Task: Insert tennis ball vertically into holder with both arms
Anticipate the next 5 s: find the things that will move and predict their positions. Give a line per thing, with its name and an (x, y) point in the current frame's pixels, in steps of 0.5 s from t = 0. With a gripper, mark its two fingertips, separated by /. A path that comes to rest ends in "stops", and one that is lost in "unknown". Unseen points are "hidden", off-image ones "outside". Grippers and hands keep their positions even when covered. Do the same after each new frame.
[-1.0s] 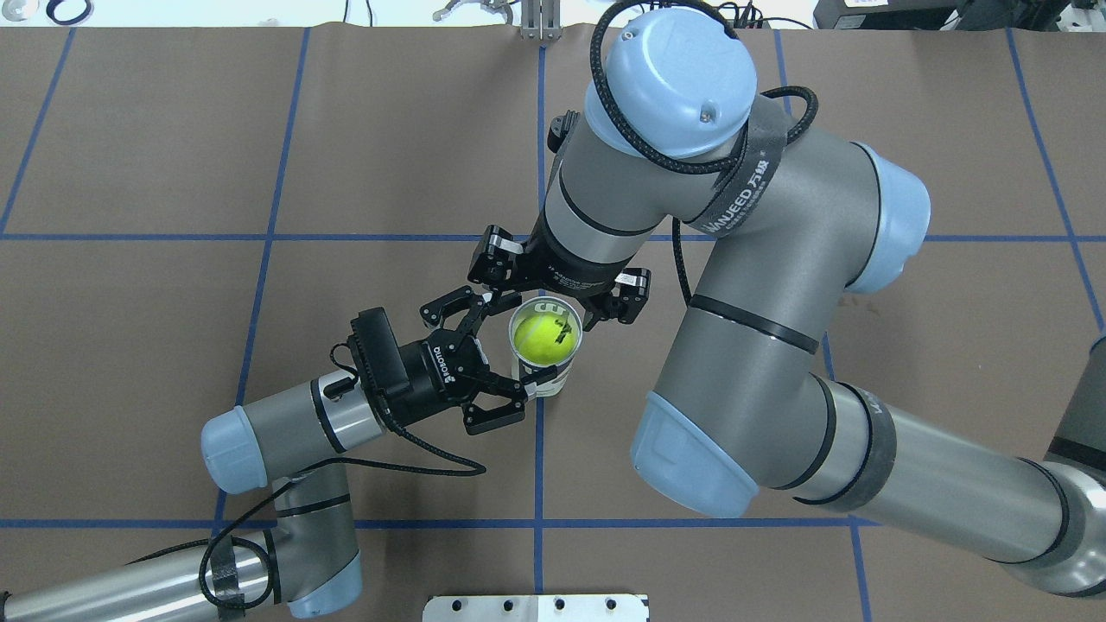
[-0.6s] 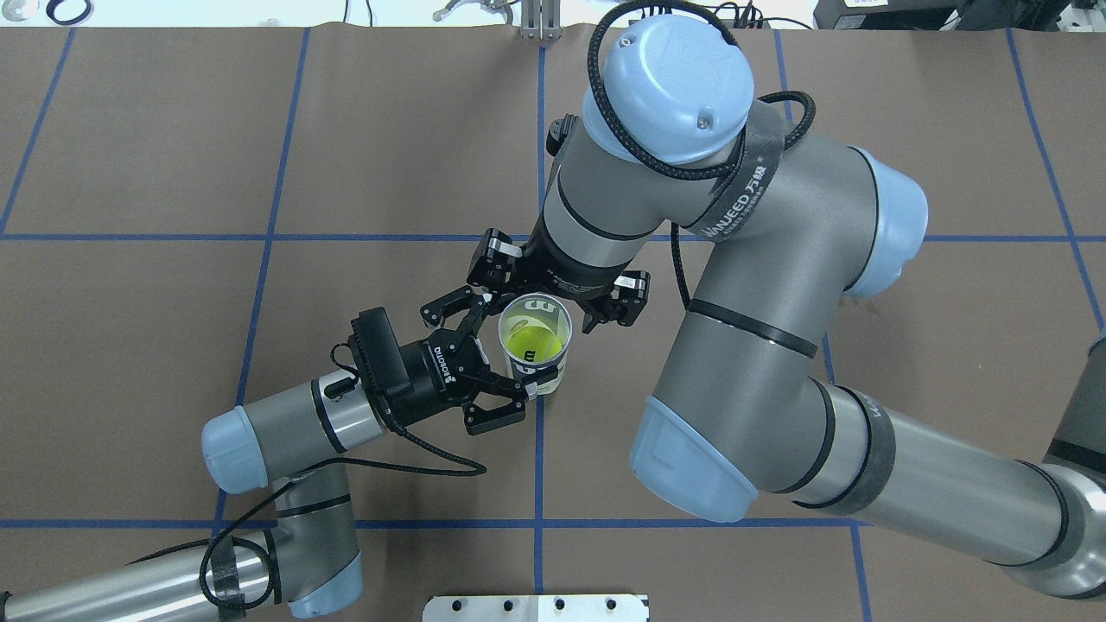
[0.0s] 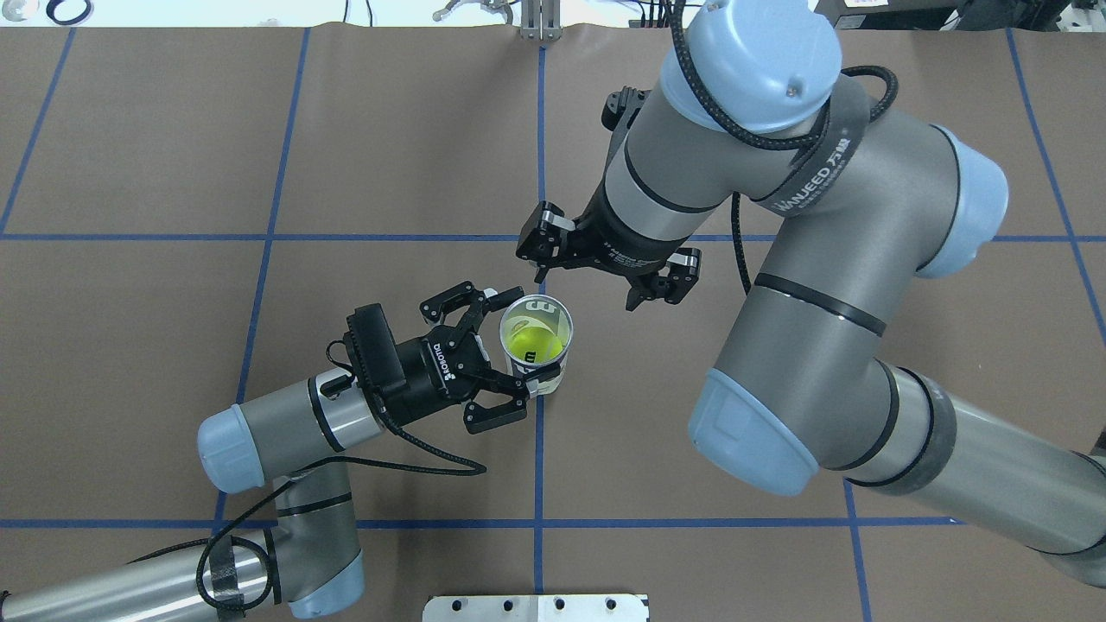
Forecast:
robot's left gripper: (525, 294)/(559, 364) (525, 256)/(565, 330) (460, 204)/(506, 261) (333, 157)/(385, 188) (202, 121)/(261, 140) (46, 112)/(117, 115) outside outside outside outside outside
robot's right gripper: (545, 276)/(628, 301) (655, 213)/(734, 236) (787, 164)/(864, 175) (869, 134)/(945, 135) (957, 111)/(1030, 110) (1025, 123)/(1095, 119) (1068, 132)/outside (1096, 162)/outside outside outside outside

